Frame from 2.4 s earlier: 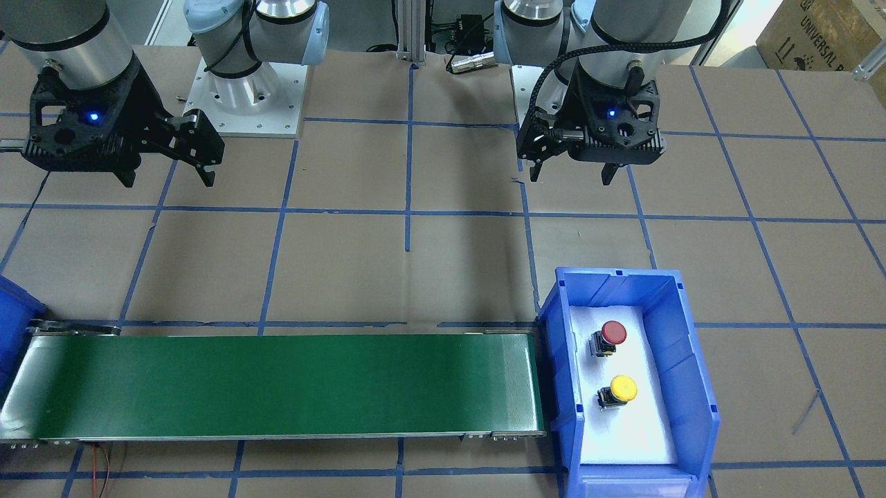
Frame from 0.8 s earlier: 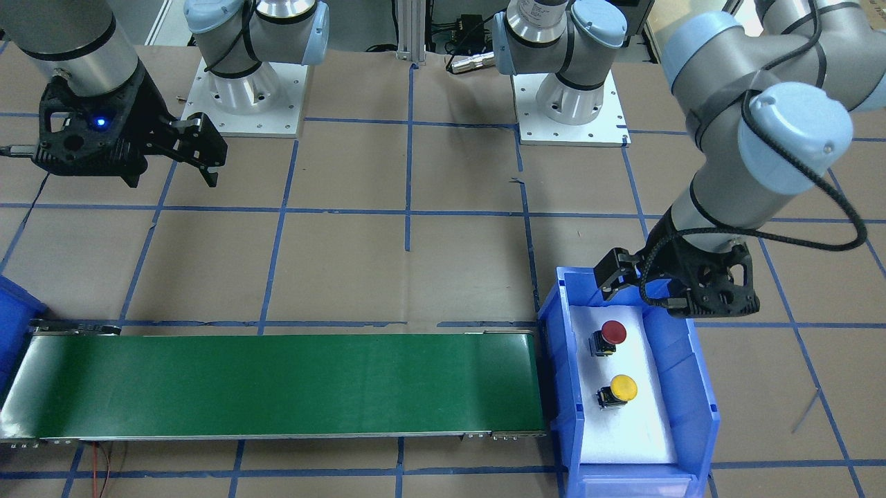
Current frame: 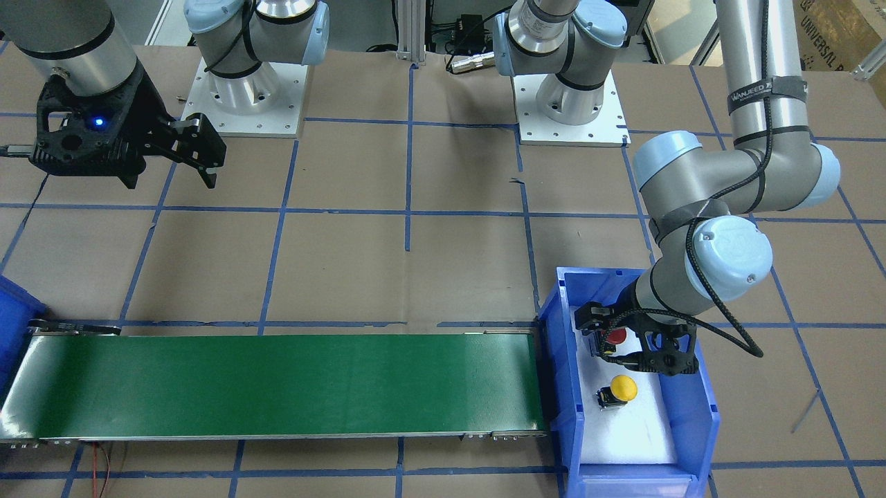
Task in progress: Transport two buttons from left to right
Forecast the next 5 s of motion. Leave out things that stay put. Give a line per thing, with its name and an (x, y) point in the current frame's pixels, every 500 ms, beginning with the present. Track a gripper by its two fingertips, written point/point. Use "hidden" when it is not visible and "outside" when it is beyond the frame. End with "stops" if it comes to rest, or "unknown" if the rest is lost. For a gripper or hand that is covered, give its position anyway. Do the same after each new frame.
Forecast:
red push button: (609, 338) (620, 335) (631, 333) (609, 338) (554, 351) (525, 362) (516, 368) (507, 368) (498, 368) (488, 368) (480, 368)
robot's left gripper: (635, 331)/(585, 329) (622, 334)/(598, 333) (636, 335)/(611, 334) (639, 320)/(610, 320) (549, 341)/(522, 342) (535, 361)/(509, 362) (531, 359)/(506, 360) (547, 353)/(501, 354) (632, 344)/(575, 350) (655, 363)/(605, 367) (649, 376)/(602, 379)

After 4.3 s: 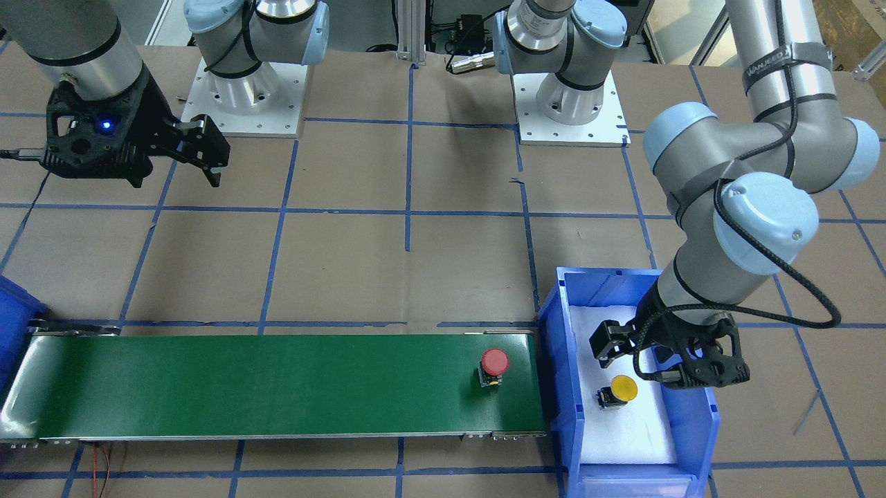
red push button: (491, 368) (483, 368) (476, 368) (467, 368) (459, 368) (450, 368) (442, 368) (435, 368) (426, 368) (416, 368) (406, 368)
yellow push button: (619, 391) (619, 391) (619, 391) (620, 391) (624, 390) (629, 388) (628, 338) (619, 228) (608, 192) (595, 177) (577, 215)
robot's left gripper: (655, 354)/(602, 359) (652, 371)/(603, 373) (650, 380)/(601, 383) (647, 390)/(601, 393) (641, 391)/(600, 394) (625, 394)/(606, 395) (647, 355)/(626, 356) (623, 207)/(599, 208) (596, 174)/(573, 174) (597, 174)/(574, 174) (596, 193)/(573, 193)

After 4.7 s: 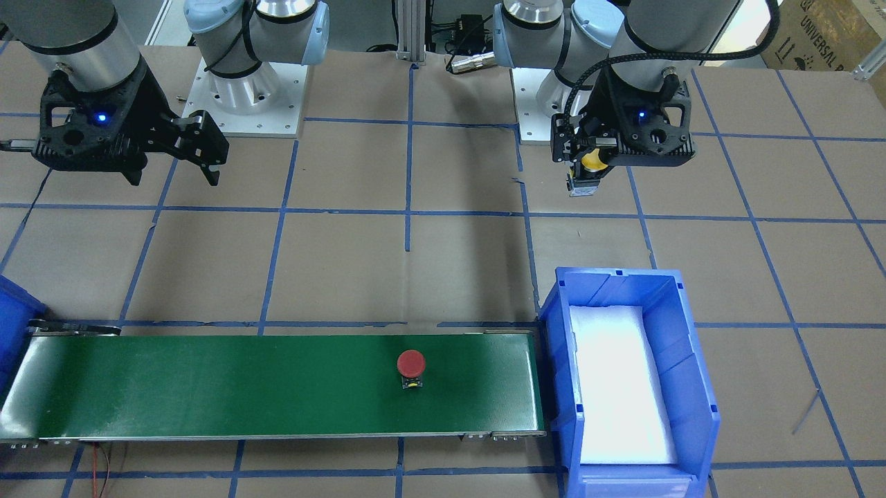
red push button: (411, 368) (401, 369) (391, 369) (381, 369) (372, 369) (363, 369) (355, 369) (345, 369) (334, 369) (324, 369) (314, 369)
yellow push button: (590, 170) (567, 251) (544, 333) (530, 373) (523, 373) (516, 373) (509, 372) (499, 371) (488, 371) (478, 372) (469, 372)
robot's left gripper: (597, 175)/(574, 175) (594, 234)/(570, 234) (563, 334)/(540, 335) (536, 382)/(514, 384) (528, 375)/(507, 377) (541, 370)/(496, 372) (573, 308)/(510, 308) (621, 195)/(556, 196) (614, 170)/(552, 170) (610, 166)/(547, 165) (612, 160)/(548, 159)

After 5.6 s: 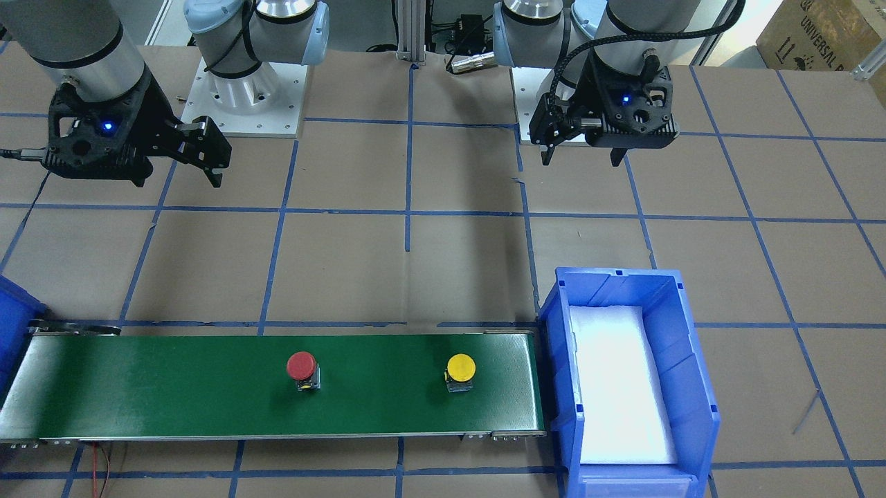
red push button: (303, 369) (293, 370) (283, 370) (273, 371) (263, 371) (255, 371) (247, 371) (234, 371) (225, 371) (218, 371) (209, 371)
yellow push button: (460, 372) (450, 372) (440, 372) (430, 372) (420, 372) (413, 372) (405, 372) (393, 373) (385, 373) (377, 373) (368, 373)
robot's right gripper: (217, 182)/(146, 181) (217, 182)/(146, 181) (217, 182)/(147, 181) (217, 182)/(147, 181) (217, 182)/(147, 181) (217, 182)/(147, 181) (218, 182)/(148, 181) (219, 182)/(149, 181) (213, 194)/(143, 193) (151, 256)/(83, 257) (137, 330)/(72, 334)

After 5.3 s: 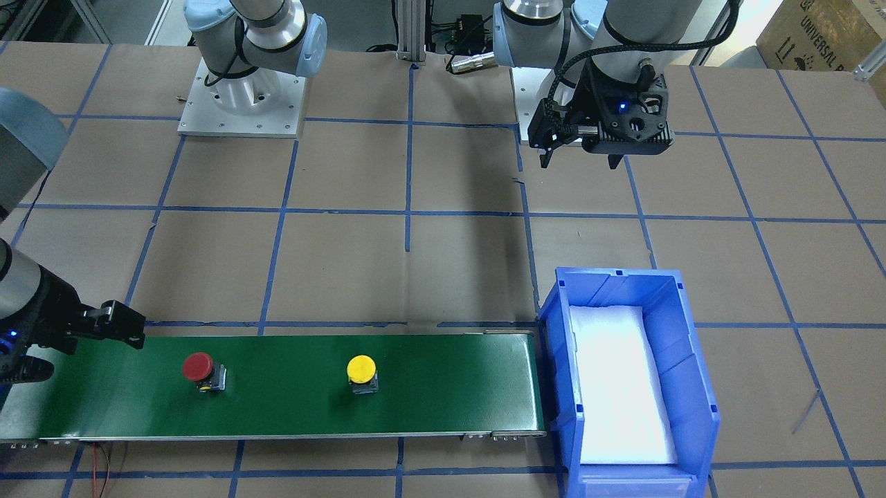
red push button: (204, 371) (193, 371) (182, 371) (175, 371) (164, 371) (153, 372) (143, 372) (135, 372) (123, 372) (82, 363) (26, 350)
yellow push button: (363, 373) (352, 373) (342, 373) (335, 373) (325, 374) (314, 375) (305, 375) (297, 375) (285, 375) (275, 375) (266, 375)
robot's right gripper: (142, 349)/(79, 354) (140, 352)/(77, 357) (134, 353)/(70, 358) (134, 349)/(70, 353) (131, 346)/(66, 350) (134, 345)/(70, 349) (138, 350)/(74, 354) (147, 357)/(86, 361) (151, 363)/(93, 368) (131, 369)/(105, 371) (45, 348)/(17, 349)

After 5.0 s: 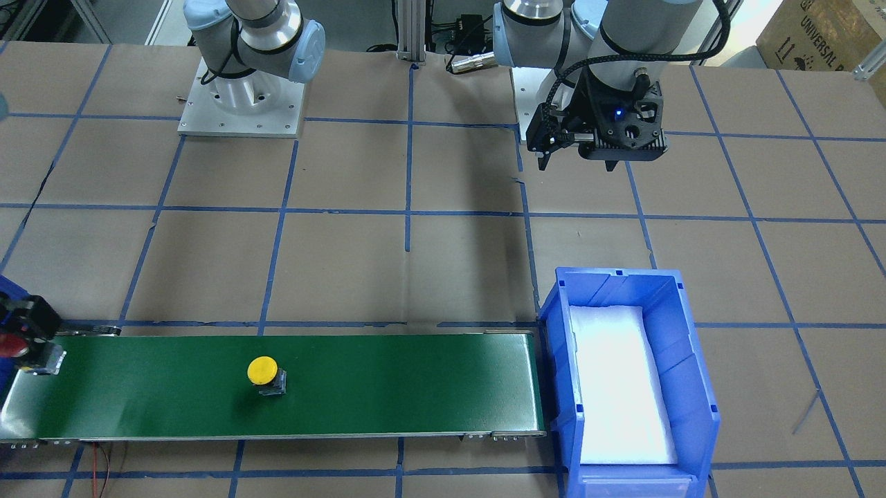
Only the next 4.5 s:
yellow push button: (266, 375) (257, 375) (248, 375) (239, 375) (230, 375) (221, 375) (216, 375) (207, 375) (197, 375) (187, 375)
robot's right gripper: (45, 348)/(17, 349) outside outside outside outside outside outside outside (41, 282)/outside (140, 321)/(70, 327)

